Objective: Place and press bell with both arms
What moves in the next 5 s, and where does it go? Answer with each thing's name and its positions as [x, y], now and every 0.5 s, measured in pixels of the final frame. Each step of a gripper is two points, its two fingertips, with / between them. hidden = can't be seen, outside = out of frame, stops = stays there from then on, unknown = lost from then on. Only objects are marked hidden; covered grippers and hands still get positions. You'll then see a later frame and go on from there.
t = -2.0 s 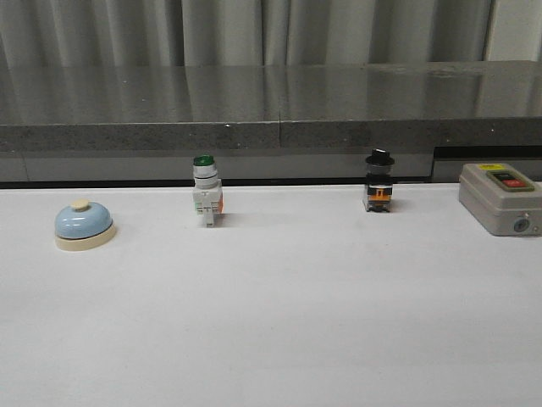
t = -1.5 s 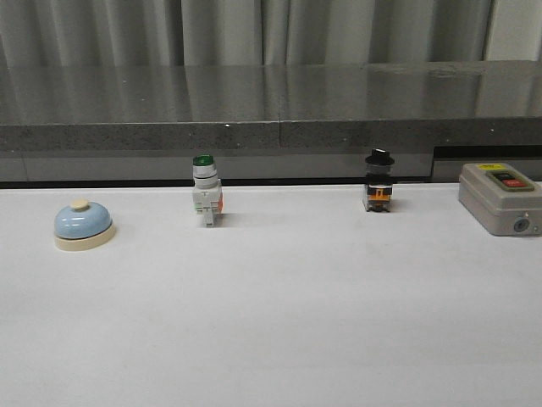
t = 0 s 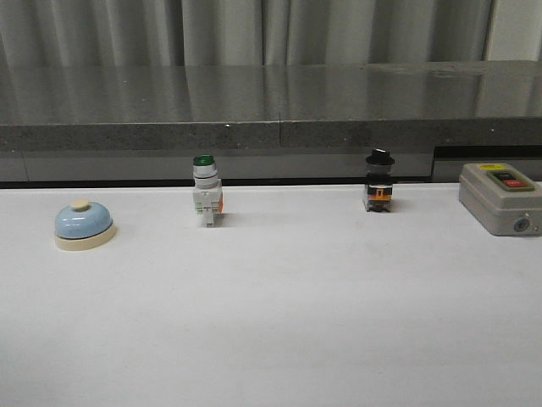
blue bell with cream base: [85, 226] [85, 226] [85, 226] [84, 225] [83, 222] [81, 219] [86, 207] [116, 157] [203, 163] [271, 205] [293, 238]
robot's left gripper: outside outside outside/[40, 91] [46, 166]/[104, 169] [54, 215]/[110, 219] [58, 236]/[107, 241] [56, 213]/[95, 217] [48, 139]/[92, 142] [200, 151]/[242, 159] [261, 212]/[299, 225] [277, 251]/[316, 268]

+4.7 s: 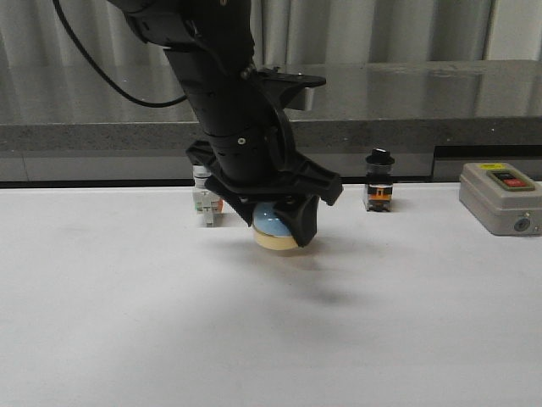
blue bell with cream base: [283, 221] [300, 249] [300, 258] stops
robot's left gripper: [268, 225]/[306, 239] [284, 255]/[324, 274] [282, 259]/[325, 281] [279, 256]/[327, 280] [276, 181]/[328, 197] [164, 127]/[216, 136] outside outside stops

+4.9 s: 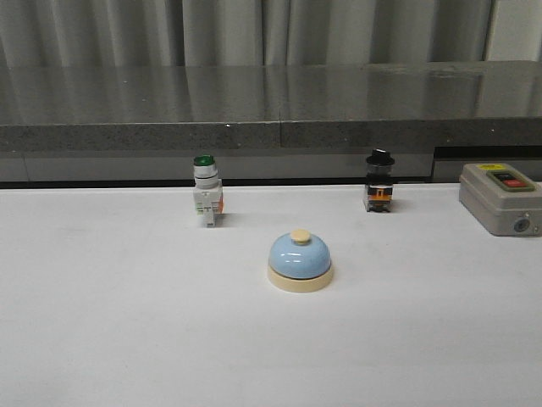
robot's right gripper: outside outside outside outside outside outside outside outside outside outside [385, 144]/[385, 144]

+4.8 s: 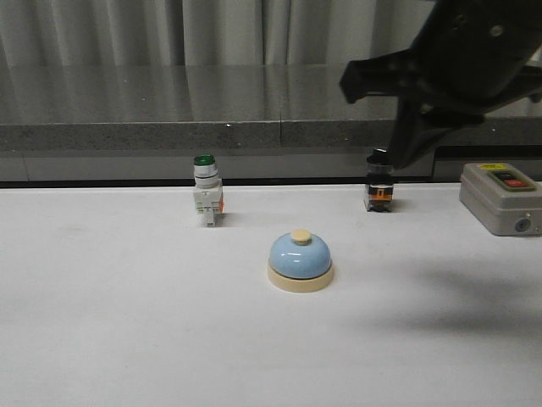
robot's right gripper: [445, 123]/[445, 123] [352, 166]/[352, 166] [343, 170]/[343, 170] [331, 191]/[331, 191] [331, 187]/[331, 187] [428, 48]/[428, 48] outside stops

